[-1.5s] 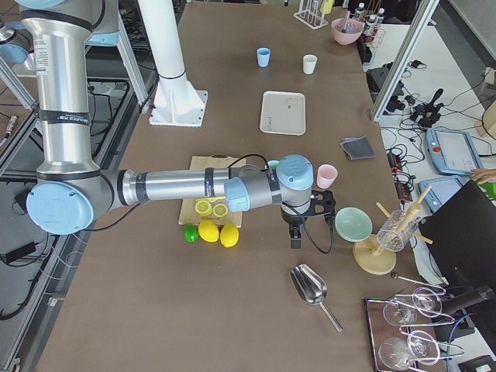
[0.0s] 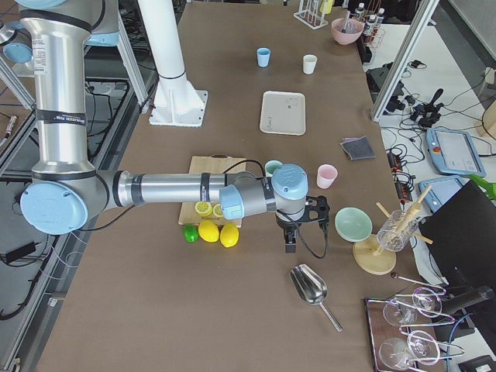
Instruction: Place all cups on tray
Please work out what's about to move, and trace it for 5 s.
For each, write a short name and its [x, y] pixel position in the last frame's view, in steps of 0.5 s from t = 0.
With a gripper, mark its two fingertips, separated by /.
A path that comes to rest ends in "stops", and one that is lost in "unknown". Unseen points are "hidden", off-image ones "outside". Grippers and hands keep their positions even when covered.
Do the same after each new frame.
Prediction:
green cup: [273, 172] [273, 172] [273, 172] [273, 172] [273, 172] [273, 172] [274, 156] [275, 133] [277, 115] stops
right gripper: [290, 253]/[290, 244] [289, 226]/[289, 218] [288, 200]/[288, 193] [283, 191]/[283, 184] [279, 185]/[279, 178] [277, 184]/[277, 178] [277, 166]/[277, 160] [277, 142]/[277, 136] [277, 122]/[277, 116] [281, 123]/[281, 117] [285, 123]/[285, 117]
left gripper: outside outside outside outside outside outside outside outside [271, 42]/[271, 38] [270, 47]/[270, 43] [270, 52]/[270, 49]

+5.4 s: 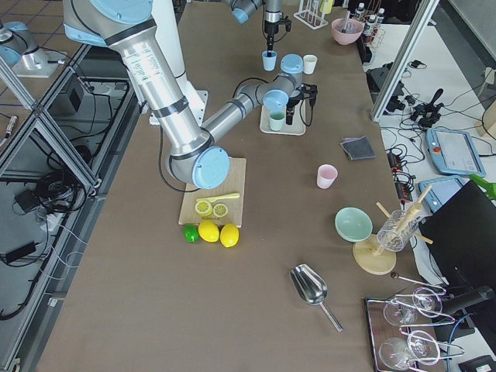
pink cup: [326, 176] [326, 176] [326, 176] [326, 176] [326, 176] [326, 176] [321, 154] [315, 131] [305, 118] [296, 116] [295, 116]
blue cup: [269, 60] [275, 74] [281, 88] [284, 96] [283, 97] [283, 98] hidden hidden hidden [281, 98] [281, 98]
right gripper: [289, 124]/[289, 117] [302, 149]/[302, 141] [316, 173]/[316, 166] [322, 186]/[322, 179] [322, 187]/[322, 180] [322, 188]/[322, 181] [316, 163]/[316, 157] [311, 138]/[311, 132] [302, 122]/[302, 117] [294, 120]/[294, 114] [295, 120]/[296, 113]
left gripper: [269, 57]/[269, 53] [274, 71]/[274, 68] [280, 85]/[280, 82] [283, 93]/[283, 89] [283, 94]/[283, 90] [284, 95]/[284, 91] [295, 74]/[295, 70] [307, 53]/[307, 49] [314, 43]/[314, 39] [314, 48]/[314, 44] [309, 55]/[309, 50]

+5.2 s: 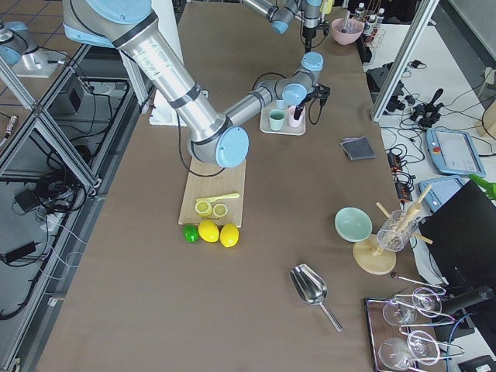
cream cup: hidden hidden [308, 70] [303, 79] [299, 89] [297, 92] stops
right gripper: [296, 120]/[296, 113] [300, 121]/[300, 115] [303, 123]/[303, 117] [302, 127]/[302, 120] [302, 131]/[302, 124] [303, 156]/[303, 149] [305, 185]/[305, 178] [307, 215]/[307, 207] [306, 222]/[306, 214] stops
left gripper: [308, 57]/[308, 53] [310, 61]/[310, 57] [310, 66]/[310, 63] [305, 75]/[305, 72] [301, 84]/[301, 80] outside outside outside outside outside outside

